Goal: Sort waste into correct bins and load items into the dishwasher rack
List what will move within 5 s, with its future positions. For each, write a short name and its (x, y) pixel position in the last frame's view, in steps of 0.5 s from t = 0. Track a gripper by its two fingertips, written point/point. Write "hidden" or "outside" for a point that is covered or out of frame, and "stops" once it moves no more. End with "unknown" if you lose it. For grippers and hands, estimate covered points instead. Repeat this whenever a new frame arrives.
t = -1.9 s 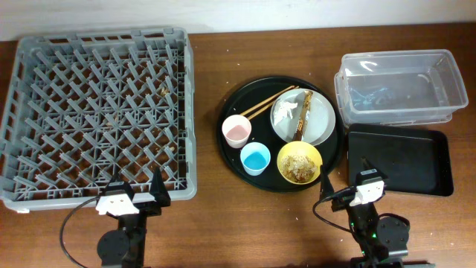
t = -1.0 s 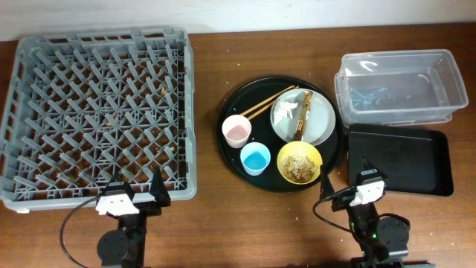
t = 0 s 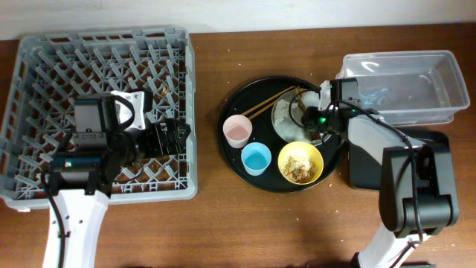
crumpled white napkin: (283, 111) (283, 111) hidden hidden hidden (401, 101) stops
blue cup: (255, 159) (255, 159) (255, 159) (254, 157) (251, 152) (235, 144) (192, 143) (87, 160) (83, 150) (74, 147) (91, 157)
robot's left gripper: (155, 133)/(189, 128) (155, 137)/(189, 132) (155, 140)/(189, 135) (155, 142)/(189, 137) (161, 138)/(193, 135) (182, 118)/(193, 120) (211, 133)/(213, 138) (68, 163)/(84, 145) (58, 155)/(74, 137) (52, 148)/(71, 130) (60, 148)/(87, 126)
robot's right gripper: (302, 120)/(311, 121) (378, 75)/(386, 84) (280, 111)/(296, 110) (375, 72)/(393, 82) (264, 157)/(282, 151) (256, 121)/(256, 121) (228, 115)/(234, 104) (265, 137)/(281, 133) (265, 136)/(281, 131) (265, 135)/(281, 131) (268, 125)/(287, 119)

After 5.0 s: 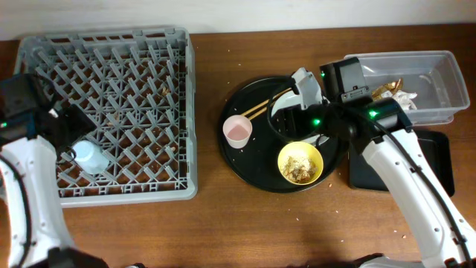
pink cup: (237, 131) (256, 105) (247, 105) (234, 110) (234, 115) (128, 149) (128, 158) stops
yellow bowl: (300, 162) (300, 162) (300, 162) (300, 162) (300, 162) (300, 162) (300, 162) (349, 142) (386, 137) (398, 144) (395, 144)
food scraps: (299, 168) (299, 168) (299, 168) (299, 168) (299, 168) (299, 168) (299, 168) (352, 153) (394, 166) (396, 172) (395, 171)
robot's left gripper: (60, 148)/(87, 126) (171, 115)/(193, 109) (233, 123)/(238, 129) (213, 111)/(220, 115) (226, 108)/(230, 116) (110, 150)/(135, 140) (115, 154)/(147, 133) (151, 126)/(183, 117) stops
robot's right gripper: (268, 125)/(287, 119) (263, 107)/(263, 106) (236, 108)/(236, 108) (241, 103)/(241, 102) (240, 112)/(241, 109) (305, 116)/(324, 120) (305, 128)/(326, 131) (282, 167)/(283, 167) (387, 132)/(387, 132) (394, 135)/(394, 135) (397, 136)/(397, 136)

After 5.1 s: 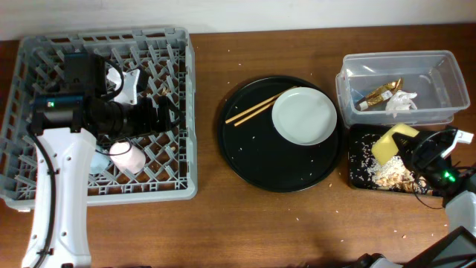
yellow bowl: (394, 144) (316, 146) (269, 147) (269, 147) (271, 147) (272, 148) (277, 152) stops
wooden chopstick: (260, 104) (260, 104) (260, 104) (260, 104) (260, 104) (259, 105) (249, 109) (213, 111) (177, 114) stops
wooden chopstick: (267, 107) (267, 107) (267, 107) (267, 107) (267, 107) (267, 109) (263, 115) (263, 115) (263, 115) (214, 119) (184, 121)
robot's left gripper: (151, 126)/(183, 117) (151, 127)/(184, 117) (180, 103)/(214, 104) (247, 103)/(255, 108) (250, 115)/(250, 115) (249, 104)/(256, 112) (245, 110)/(245, 110) (176, 115)/(181, 115) (248, 121)/(257, 127) (201, 99)/(201, 99) (213, 110)/(230, 110)
robot's right gripper: (393, 135)/(393, 135) (258, 158)/(258, 158) (287, 128)/(307, 127) (293, 134)/(314, 134) (293, 133)/(313, 134) (294, 134)/(313, 135) (294, 134)/(313, 135) (294, 134)/(313, 135) (293, 132)/(312, 133) (293, 132)/(312, 133) (304, 132)/(323, 134)

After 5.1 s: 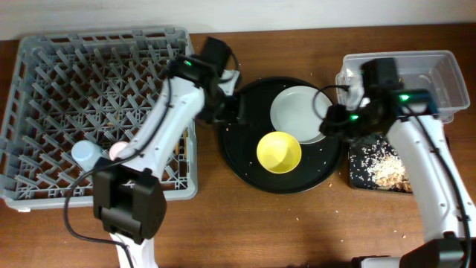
yellow bowl: (279, 152) (228, 137) (132, 109) (133, 115) (147, 130) (153, 135) stops
light grey plate: (302, 115) (302, 115) (302, 115) (302, 115) (302, 115) (263, 102) (209, 84) (90, 72) (93, 108) (107, 108) (98, 104)
robot's left gripper: (229, 119)/(244, 119) (247, 146)/(247, 146) (106, 104)/(106, 104) (116, 120)/(119, 121) (173, 120)/(199, 118) (266, 116)/(284, 119) (250, 130)/(250, 130) (68, 86)/(68, 86) (82, 108)/(95, 107) (52, 137)/(68, 122) (78, 129)/(78, 129)
robot's right gripper: (319, 129)/(340, 135) (321, 128)/(354, 140) stops

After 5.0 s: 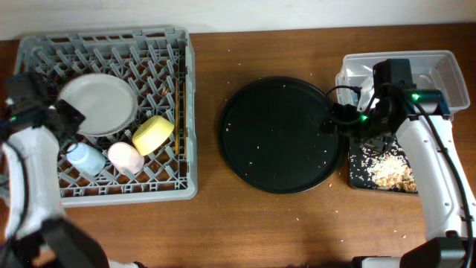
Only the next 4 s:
light grey plate: (97, 104) (57, 95) (86, 110) stops
robot's left gripper: (73, 127)/(73, 127) (42, 114)/(42, 114) (89, 108)/(133, 105) (129, 129)/(177, 135) (114, 142)/(162, 146) (129, 168)/(169, 170) stops
robot's right gripper: (320, 128)/(354, 140) (320, 128)/(354, 140) (320, 128)/(354, 140) (320, 128)/(354, 140) (320, 128)/(354, 140) (320, 128)/(354, 140) (326, 123)/(361, 134) (361, 167)/(415, 155) (325, 163)/(367, 150)

